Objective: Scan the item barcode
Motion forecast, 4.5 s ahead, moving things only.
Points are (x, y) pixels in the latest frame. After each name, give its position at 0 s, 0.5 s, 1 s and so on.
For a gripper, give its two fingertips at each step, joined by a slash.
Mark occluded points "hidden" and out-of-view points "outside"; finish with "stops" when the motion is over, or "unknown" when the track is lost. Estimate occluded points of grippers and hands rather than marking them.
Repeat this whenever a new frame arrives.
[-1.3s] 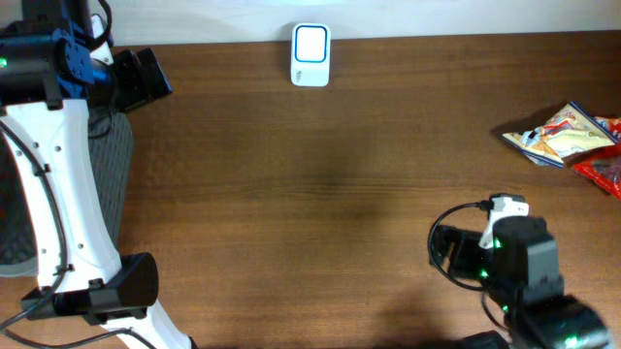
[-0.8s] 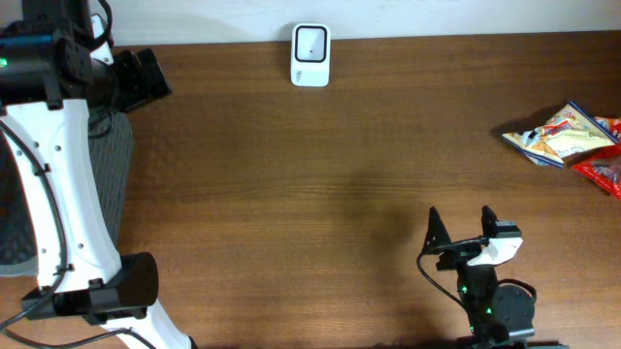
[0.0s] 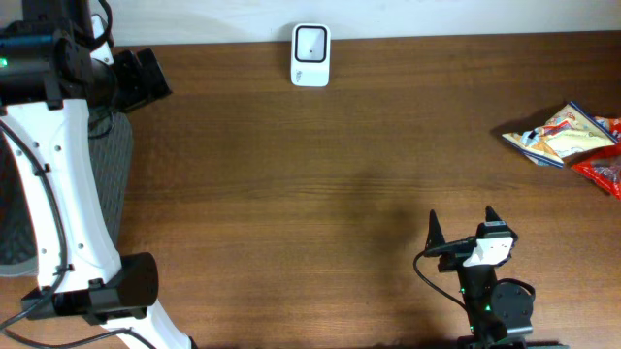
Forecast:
robot's left gripper: (105, 109)/(161, 82) (105, 109)/(161, 82) (124, 104)/(181, 83) (172, 176)/(229, 179) (141, 217)/(195, 208) (142, 224)/(196, 217) stops

